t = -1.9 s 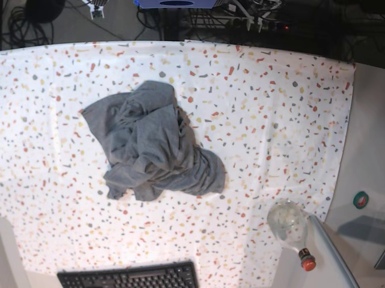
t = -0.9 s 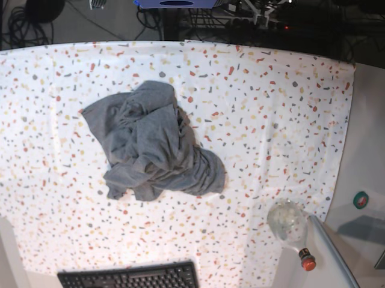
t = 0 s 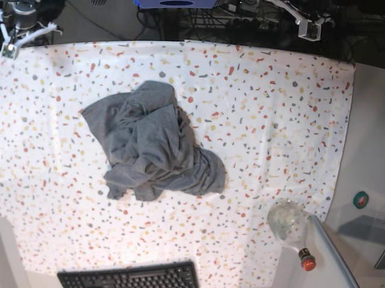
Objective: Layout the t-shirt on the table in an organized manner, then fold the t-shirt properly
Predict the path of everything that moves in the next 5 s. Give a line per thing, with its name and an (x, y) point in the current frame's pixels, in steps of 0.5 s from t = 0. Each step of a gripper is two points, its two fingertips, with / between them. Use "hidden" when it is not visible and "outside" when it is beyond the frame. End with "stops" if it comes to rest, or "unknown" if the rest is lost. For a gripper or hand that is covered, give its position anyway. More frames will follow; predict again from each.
grey t-shirt: (153, 145) (153, 145) (153, 145) (153, 145) (145, 148) (124, 158) (115, 164) (146, 154) (113, 156) stops
robot's left gripper: (283, 44)/(283, 44) (269, 70)/(264, 70) (312, 85)/(307, 86) (325, 90)/(321, 91) (324, 94)/(320, 95) (334, 89)/(329, 91) (341, 87)/(337, 88) (351, 85)/(348, 87) (349, 93)/(345, 95) (352, 83)/(348, 85) (364, 77)/(360, 79)
robot's right gripper: (21, 49)/(21, 49) (95, 147)/(78, 147) (161, 172)/(138, 181) (164, 157)/(148, 163) (52, 210)/(50, 210) outside (37, 251)/(36, 251) (117, 152)/(116, 153) (2, 197)/(1, 197) (28, 224)/(5, 225) (188, 178)/(165, 191)

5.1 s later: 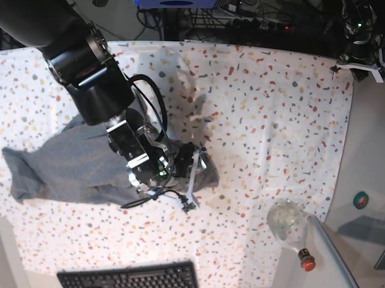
grey t-shirt: (112, 157) (107, 154) (103, 151) (93, 138) (95, 139) (95, 139) (147, 159) (191, 178) (151, 173) (143, 172) (144, 172)
robot's left gripper: (364, 76)/(361, 79) (362, 74)/(359, 76) (359, 80)/(356, 82) (356, 84)/(353, 87) (356, 82)/(353, 85) (354, 78)/(351, 80) (334, 87)/(330, 89) (313, 103)/(309, 104) (314, 108)/(309, 108) (215, 149)/(215, 149) (263, 123)/(263, 123)
robot's right gripper: (193, 174)/(170, 186) (179, 163)/(178, 164) (80, 157)/(79, 157) (87, 86)/(85, 86) (146, 179)/(122, 187) (158, 171)/(137, 176) (175, 194)/(174, 194) (72, 260)/(70, 260) (36, 130)/(35, 129) (42, 176)/(22, 174) (89, 204)/(69, 208)

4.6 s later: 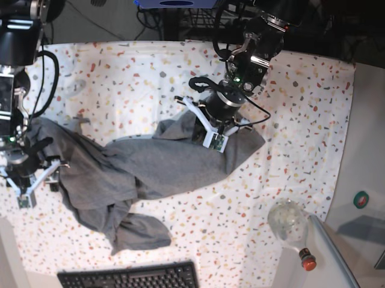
grey t-shirt: (143, 172) (144, 172) (144, 173) (143, 172) (122, 156) (117, 152) (117, 152) (117, 152) (116, 151) (110, 145) (109, 143)
robot's left gripper: (202, 141)/(202, 141) (267, 123)/(266, 123) (289, 124)/(289, 124) (310, 119)/(309, 119) (318, 132)/(297, 133) (328, 128)/(306, 129) (332, 99)/(312, 103) (331, 91)/(312, 94) (331, 93)/(312, 97) (331, 95)/(312, 99) (312, 107)/(292, 108)
robot's right gripper: (53, 192)/(32, 192) (93, 202)/(73, 206) (85, 198)/(84, 198) (58, 152)/(57, 152) (44, 75)/(44, 75) (64, 133)/(48, 137) (199, 180)/(186, 189) (182, 193)/(170, 200) (184, 174)/(183, 174) (189, 124)/(188, 125) (184, 95)/(164, 107)

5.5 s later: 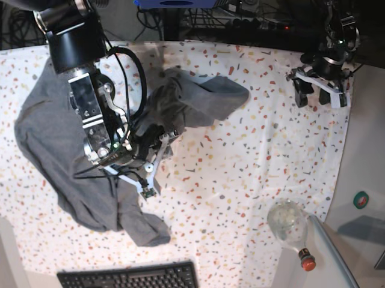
grey t-shirt: (109, 143) (109, 146) (109, 155) (107, 158) (105, 161) (105, 161) (105, 161) (108, 157) (114, 153) (116, 151) (118, 150)
robot's left gripper: (322, 103)/(302, 105) (351, 80)/(334, 86) (352, 80)/(334, 86) (351, 81)/(334, 87) (351, 83)/(333, 89) (352, 78)/(334, 84) (351, 79)/(333, 85) (350, 72)/(333, 78) (343, 79)/(326, 86) (268, 121)/(247, 122) (234, 137)/(215, 141)
robot's right gripper: (162, 160)/(140, 167) (156, 150)/(145, 153) (165, 227)/(164, 228) (109, 241)/(107, 240) (196, 169)/(172, 180) (192, 174)/(171, 182) (207, 158)/(194, 166) (211, 144)/(210, 145) (207, 97)/(206, 97) (119, 128)/(97, 133) (40, 115)/(22, 109)

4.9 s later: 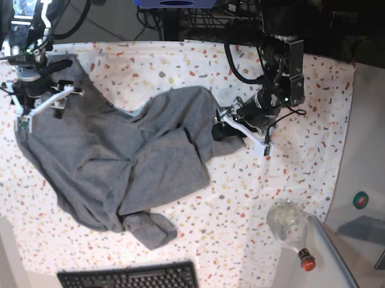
grey t-shirt: (116, 151) (127, 144) (132, 140) (132, 139) (126, 150) (116, 164) (111, 161) (107, 158) stops
robot's left gripper: (238, 132)/(218, 136) (242, 127)/(241, 127) (258, 117)/(257, 117) (258, 118)/(257, 118) (269, 117)/(268, 117) (244, 251)/(242, 251) outside (220, 131)/(218, 130) (256, 118)/(218, 104) (311, 107)/(285, 106) (290, 110)/(290, 110)
robot's right gripper: (55, 121)/(36, 117) (48, 93)/(31, 88) (27, 114)/(12, 108) (24, 129)/(11, 120) (24, 107)/(24, 106) outside outside (2, 129)/(1, 128) outside (9, 136)/outside (104, 160)/(104, 160)

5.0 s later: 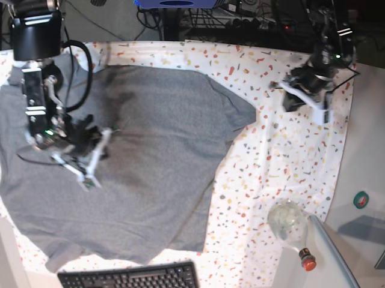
grey t-shirt: (107, 156) (102, 156) (91, 152) (90, 152) (92, 153) (94, 153) stops
robot's left gripper: (290, 110)/(290, 110) (347, 86)/(347, 86) (336, 89)/(336, 89) (355, 84)/(355, 84) (352, 76)/(352, 76) (354, 78)/(354, 78) (361, 81)/(361, 81) (327, 86)/(327, 86) (273, 92)/(250, 87) (245, 91)/(224, 88) (224, 91)/(223, 91)
robot's right gripper: (104, 160)/(104, 160) (99, 159)/(99, 159) (100, 162)/(100, 162) (190, 99)/(175, 113) (198, 102)/(187, 112) (204, 145)/(203, 145) (239, 129)/(238, 130) (246, 92)/(243, 95) (178, 128)/(157, 139) (151, 120)/(130, 130) (66, 131)/(47, 127)

